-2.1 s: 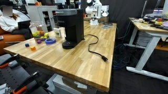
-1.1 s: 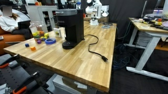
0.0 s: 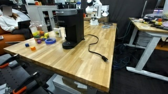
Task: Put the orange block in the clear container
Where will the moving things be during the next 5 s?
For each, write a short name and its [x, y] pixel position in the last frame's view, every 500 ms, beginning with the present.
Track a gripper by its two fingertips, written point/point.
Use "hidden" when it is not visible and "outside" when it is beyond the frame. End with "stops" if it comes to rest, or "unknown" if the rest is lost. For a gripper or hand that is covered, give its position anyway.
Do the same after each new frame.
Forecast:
gripper: [50, 4]/[37, 1] [50, 3]/[37, 1] [49, 5]/[36, 3] [40, 9]/[26, 7] [39, 9]/[25, 7] [36, 11]/[21, 9] [34, 22]/[19, 20] [35, 25]/[20, 23] [37, 24]/[23, 23] [35, 27]/[21, 27] [38, 34]/[25, 34]

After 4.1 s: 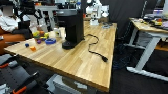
gripper: [38, 24]/[24, 23] [36, 29]/[22, 29] [38, 35]/[25, 35] [38, 36]/[24, 36] [37, 36]/[24, 36] [38, 40]/[25, 40] [39, 42]/[28, 42] [40, 42]/[28, 42] [40, 42]/[30, 41] [35, 42]/[26, 41] [34, 44]/[25, 43]

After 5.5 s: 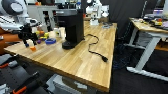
orange block: [33, 48] [33, 48] [33, 48] [33, 48] [32, 48] [32, 46] [31, 43] [30, 35] [30, 31] [30, 30] [31, 28]
gripper: [35, 45]/[26, 44] [35, 47]/[25, 46] [34, 47]/[25, 46] [34, 48]/[25, 47] [34, 48]/[28, 48] [34, 48]/[31, 48] [33, 44]/[30, 44] [32, 34]/[29, 35] [33, 31]/[30, 31] [33, 30]/[29, 31] [33, 27]/[30, 28]

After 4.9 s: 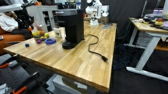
orange block: [31, 29] [34, 21] [36, 21] [36, 23] [36, 24] [37, 25] [40, 30] [43, 33] stops
clear jar of colored blocks: [39, 31] [39, 31] [40, 31] [40, 31] [39, 31] [39, 31] [37, 32] [36, 32] stops
gripper: [33, 29]/[30, 29] [35, 21]/[33, 22] [37, 20]/[35, 21] [38, 23]/[35, 24] [38, 24]/[35, 25] [38, 25]/[35, 26] [39, 24]/[32, 26] [39, 24]/[32, 26] [37, 25]/[35, 25] [35, 25]/[35, 25] [30, 16]/[30, 16]

